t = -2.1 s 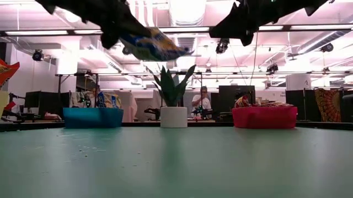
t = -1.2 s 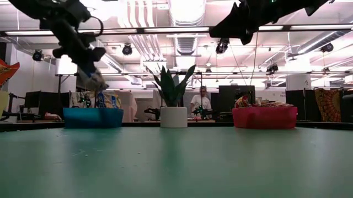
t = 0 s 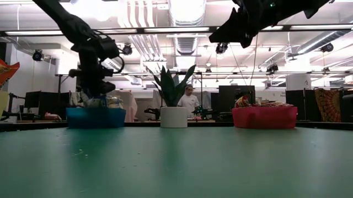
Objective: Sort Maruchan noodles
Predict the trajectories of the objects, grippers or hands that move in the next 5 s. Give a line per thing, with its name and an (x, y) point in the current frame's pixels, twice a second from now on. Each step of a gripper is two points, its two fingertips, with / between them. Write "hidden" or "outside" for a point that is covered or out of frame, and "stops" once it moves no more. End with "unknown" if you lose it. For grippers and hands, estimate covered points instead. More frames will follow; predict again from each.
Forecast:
blue and yellow noodle packet: (92, 101) (87, 102) (86, 105) (85, 108) stops
blue and yellow noodle packet: hidden hidden hidden hidden hidden hidden hidden hidden (334, 127) (191, 126) (165, 126)
robot's left gripper: (94, 100)/(96, 101) (95, 89)/(99, 91) (91, 108)/(92, 109) (88, 92)/(89, 93) (85, 109)/(86, 109) (94, 83)/(95, 83) (118, 56)/(119, 55) (127, 39)/(127, 38) (130, 42)/(130, 41) (133, 50)/(134, 49) (138, 84)/(139, 83)
robot's right gripper: (209, 40)/(210, 41) (210, 41)/(210, 42) (210, 41)/(210, 42) (210, 41)/(210, 42) (210, 41)/(210, 42) (212, 45)/(212, 45) (217, 56)/(217, 58) outside outside (202, 55)/(202, 56) (169, 105)/(169, 106)

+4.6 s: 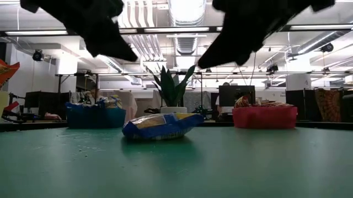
blue and yellow noodle packet: (162, 126) (166, 126) (169, 127) (169, 124) (169, 122) (169, 120) (164, 108) (130, 78) (102, 69) (95, 86) (94, 93)
robot's left gripper: (135, 59)/(136, 58) (138, 86)/(139, 85) (134, 100)/(139, 95) (129, 124)/(143, 116) (145, 132)/(159, 123) (151, 127)/(151, 126) (153, 93)/(154, 93) (132, 46)/(132, 46) (93, 57)/(94, 57) (92, 76)/(92, 76) (93, 87)/(93, 87)
robot's right gripper: (199, 67)/(199, 68) (167, 115)/(168, 115) (184, 149)/(184, 148) (188, 165)/(188, 164) (186, 162)/(187, 162) (185, 122)/(185, 122) (192, 57)/(192, 57) (196, 41)/(196, 41) (195, 46)/(195, 46) (195, 46)/(196, 47) (197, 49)/(197, 49)

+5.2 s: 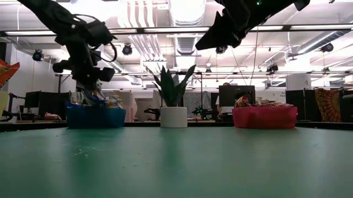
blue and yellow noodle packet: (93, 95) (90, 96) (89, 96) (88, 97) (87, 100) (86, 103) (86, 105) (87, 104) stops
robot's left gripper: (91, 88)/(93, 89) (79, 83)/(88, 85) (99, 69)/(108, 70) (102, 87)/(102, 87) (99, 103)/(99, 103) (95, 104)/(95, 104) (97, 94)/(97, 94) (84, 101)/(84, 101) (89, 95)/(89, 95) (108, 70)/(108, 70) (98, 49)/(98, 48)
robot's right gripper: (197, 49)/(197, 49) (197, 49)/(197, 49) (197, 49)/(197, 49) (197, 50)/(197, 50) (198, 50)/(198, 51) (198, 51)/(198, 52) (198, 51)/(198, 52) (198, 52)/(198, 52) (198, 52)/(198, 52) (198, 51)/(198, 52) (224, 46)/(224, 47)

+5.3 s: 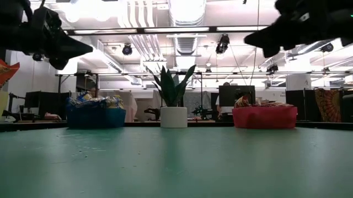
robot's left gripper: (92, 50)/(92, 50) (92, 62)/(92, 62) stops
robot's right gripper: (244, 40)/(244, 41) (272, 36)/(271, 36) (277, 33)/(277, 34) (275, 56)/(274, 56) stops

